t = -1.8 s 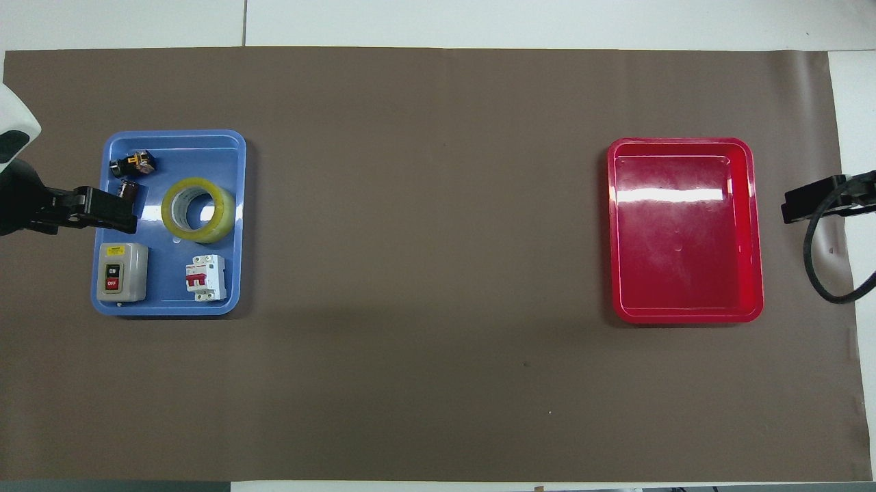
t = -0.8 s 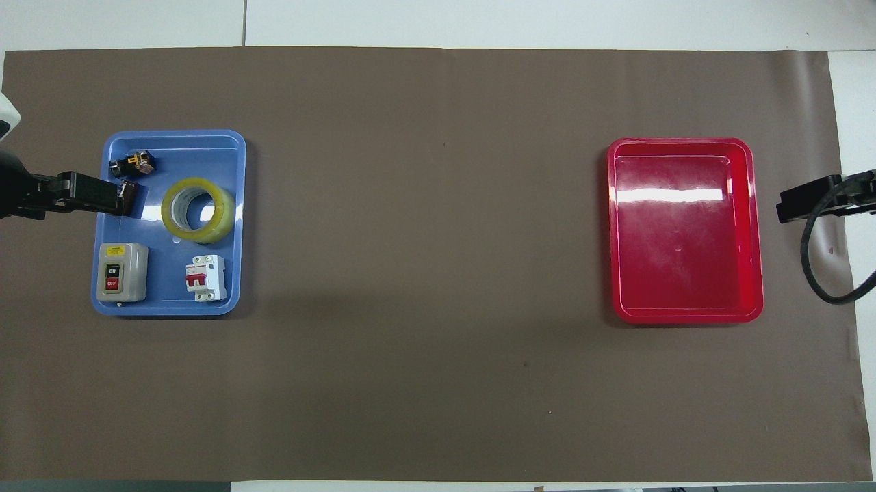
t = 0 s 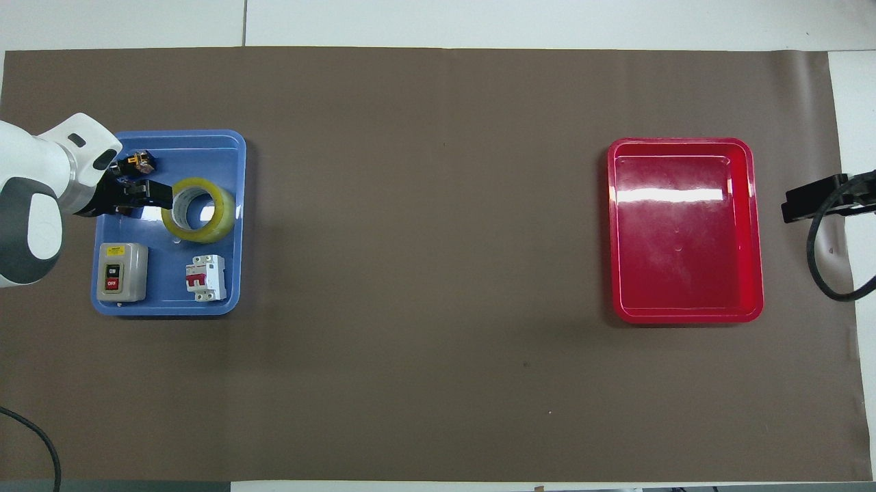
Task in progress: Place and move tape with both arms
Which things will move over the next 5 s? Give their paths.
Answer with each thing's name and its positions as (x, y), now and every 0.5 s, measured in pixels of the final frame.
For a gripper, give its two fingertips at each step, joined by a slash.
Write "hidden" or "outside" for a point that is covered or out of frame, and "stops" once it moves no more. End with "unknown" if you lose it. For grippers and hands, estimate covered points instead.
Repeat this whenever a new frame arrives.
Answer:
yellow tape roll: (199, 210) (199, 210) (196, 207) (227, 186) (348, 187) (450, 213) (463, 225) stops
robot's left gripper: (161, 198)/(107, 204) (179, 205)/(130, 213) (177, 209)/(157, 213) (180, 190)/(168, 193) (356, 182)/(344, 187) (446, 226)/(436, 231) (445, 230)/(435, 234) (451, 217)/(415, 235) (328, 173)/(272, 199) (133, 200)/(57, 210) (103, 245)/(24, 246)
robot's right gripper: outside/(792, 211) outside/(792, 212) outside/(794, 224) outside/(793, 222) (875, 213)/(791, 221) (875, 213)/(791, 221) (874, 214)/(790, 222) (873, 215)/(789, 223) (841, 203)/(759, 215) (608, 175)/(544, 183) (510, 201)/(460, 210)

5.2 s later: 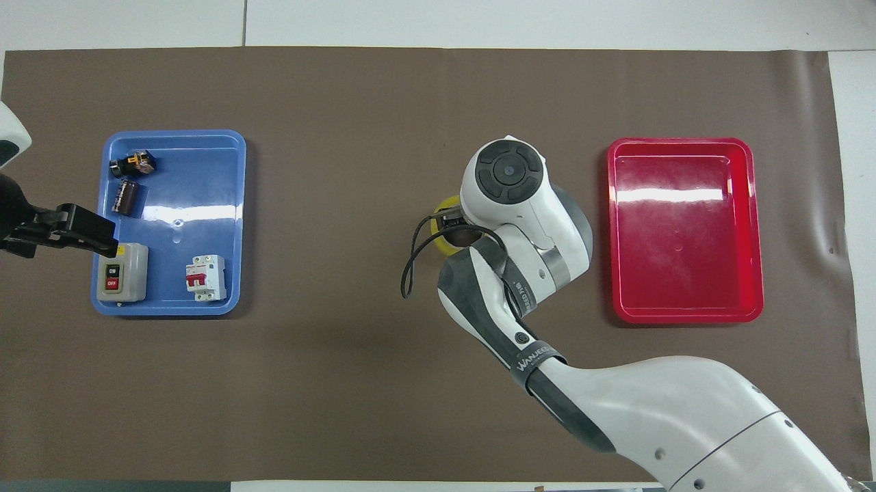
yellow tape roll: (463, 227) (463, 228) (469, 229) (529, 202) (705, 197) (691, 231) (689, 239) stops
robot's right gripper: (505, 212)/(457, 221) (508, 219)/(469, 229) (494, 221)/(483, 225) (560, 188)/(548, 190) (737, 190)/(724, 193) (721, 221)/(709, 224) (716, 231)/(705, 234) (715, 230)/(704, 233) (732, 220)/(701, 228) (859, 190)/(789, 202) outside/(842, 224)

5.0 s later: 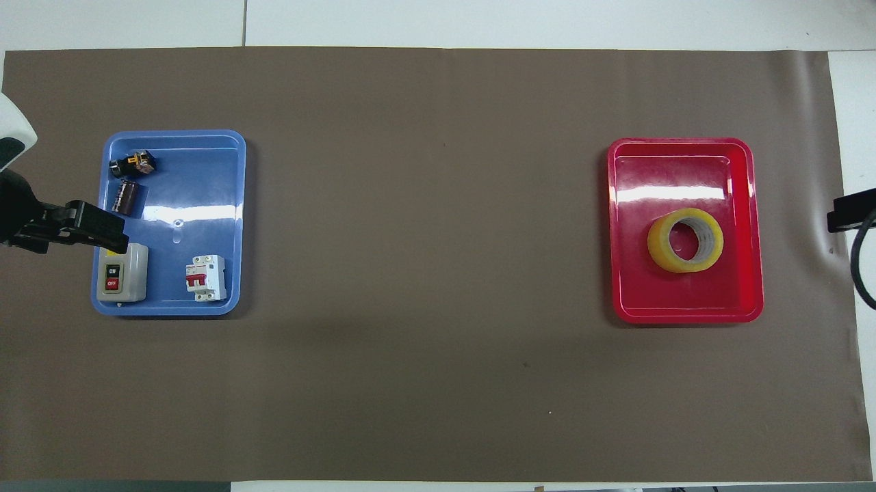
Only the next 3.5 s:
robot's right gripper: outside/(838, 222) outside/(807, 227) (873, 219)/(786, 218) outside/(796, 225) outside/(806, 232) outside/(797, 231) outside/(795, 217) outside/(795, 216)

